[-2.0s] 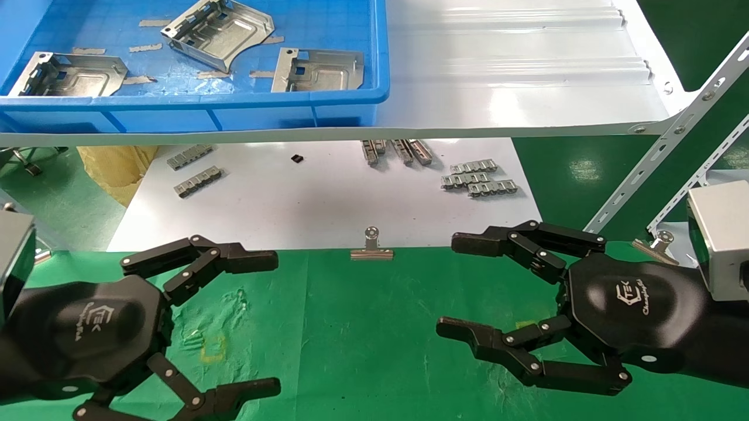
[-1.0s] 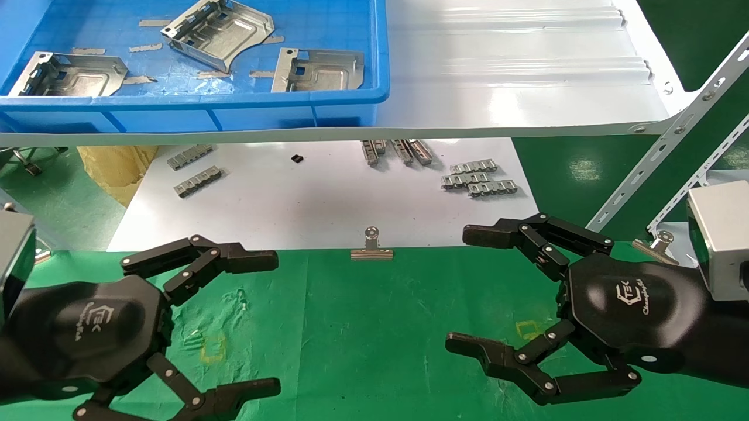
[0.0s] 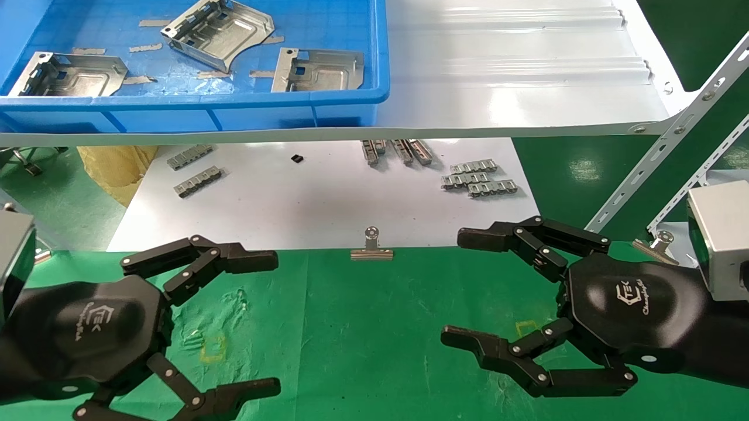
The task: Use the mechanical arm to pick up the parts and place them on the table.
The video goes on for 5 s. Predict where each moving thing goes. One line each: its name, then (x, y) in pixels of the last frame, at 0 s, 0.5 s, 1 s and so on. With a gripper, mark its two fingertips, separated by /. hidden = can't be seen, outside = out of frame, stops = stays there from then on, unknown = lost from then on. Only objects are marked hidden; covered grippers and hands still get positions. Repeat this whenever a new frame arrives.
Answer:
robot's left gripper: (275, 373)/(274, 270) (275, 373)/(274, 270) (275, 373)/(274, 270) (275, 373)/(274, 270) (275, 373)/(274, 270) (278, 351)/(275, 252) (283, 138)/(259, 73) (237, 15)/outside (219, 20)/outside (204, 14)/outside outside
robot's right gripper: (488, 325)/(493, 247) (479, 308)/(484, 257) (474, 290)/(476, 271) (474, 282)/(474, 278) (474, 282)/(474, 278) (474, 282)/(474, 278) (474, 284)/(475, 276) (475, 296)/(478, 266) (482, 316)/(488, 252) (489, 327)/(495, 246) (490, 328)/(496, 245)

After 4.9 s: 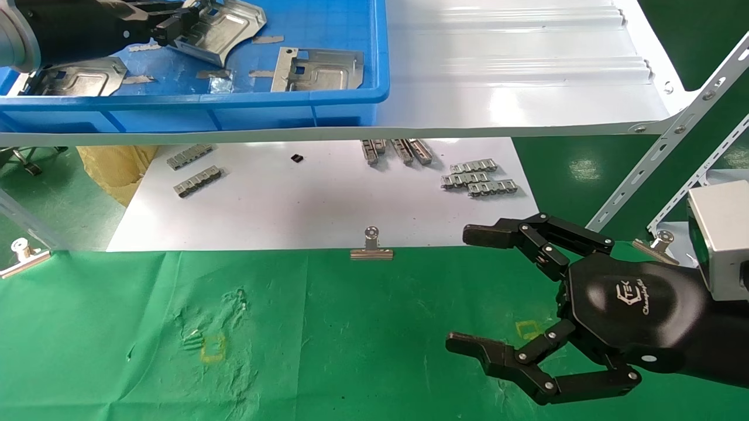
stamped silver metal bracket: (212, 26) (264, 3) (265, 165) (238, 298) (219, 335) (215, 343) stops
robot's left gripper: (198, 0)/outside outside (290, 107)/(288, 96) (247, 257)/(248, 249) (228, 308)/(229, 300) (229, 305)/(229, 293) (224, 283)/(217, 255) (228, 287)/(216, 242) (243, 284)/(230, 230) (256, 290)/(244, 228) (268, 324)/(261, 243)

